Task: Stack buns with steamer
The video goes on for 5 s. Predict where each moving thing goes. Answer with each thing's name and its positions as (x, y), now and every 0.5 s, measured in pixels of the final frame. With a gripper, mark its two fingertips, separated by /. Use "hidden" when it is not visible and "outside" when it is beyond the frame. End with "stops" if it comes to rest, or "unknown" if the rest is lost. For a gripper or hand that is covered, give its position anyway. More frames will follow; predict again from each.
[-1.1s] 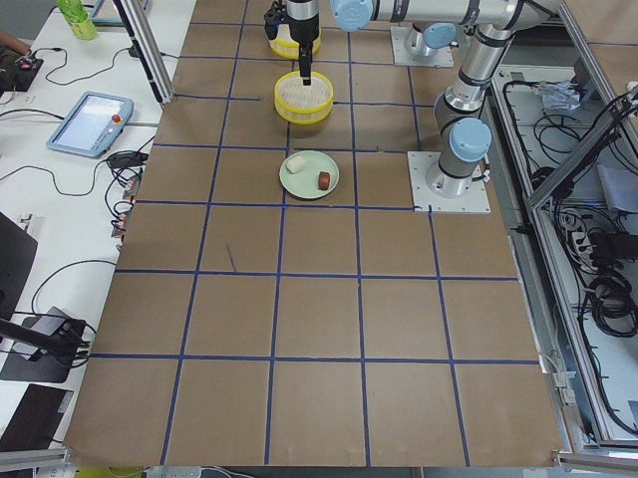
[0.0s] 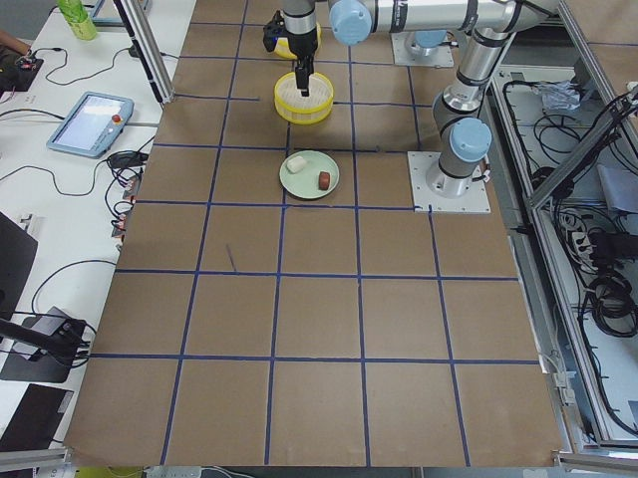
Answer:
white bun: (296, 164) (296, 164) (296, 164) (297, 164) (298, 163) (298, 144) (296, 117) (293, 84) (285, 93) hidden hidden
yellow steamer basket: (294, 39) (292, 38) (289, 36) (289, 30) (292, 16) (295, 10) (296, 9) (292, 14) (287, 26) (292, 43) (298, 62)
right gripper: (305, 97)/(303, 91) (298, 128)/(298, 122) (290, 159)/(293, 154) (287, 173)/(291, 168) (288, 167)/(292, 163) (289, 145)/(293, 141) (290, 117)/(294, 113) (290, 85)/(295, 81) (293, 87)/(299, 83) (300, 120)/(303, 115) (307, 159)/(308, 153)

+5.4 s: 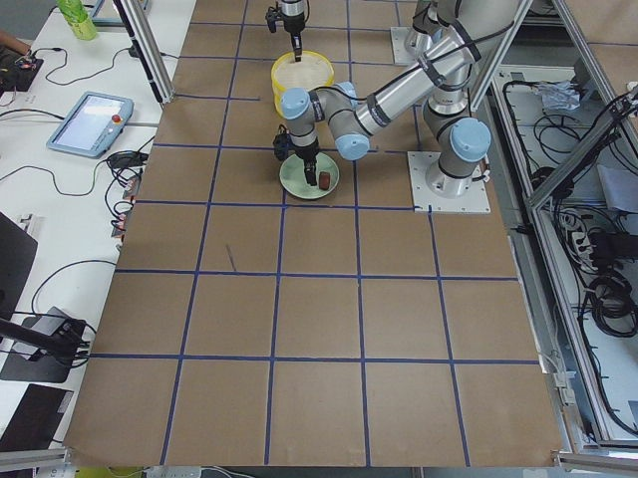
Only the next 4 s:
brown bun: (324, 180) (323, 179) (318, 172) (311, 140) (303, 99) (295, 70) (289, 84) (281, 81) (281, 80)
right gripper: (313, 186)/(311, 179) (315, 184)/(316, 178) (310, 173)/(311, 168) (304, 140)/(306, 135) (297, 98)/(300, 94) (291, 66)/(295, 63) (288, 71)/(293, 67) (279, 83)/(282, 76) (287, 90)/(288, 83)

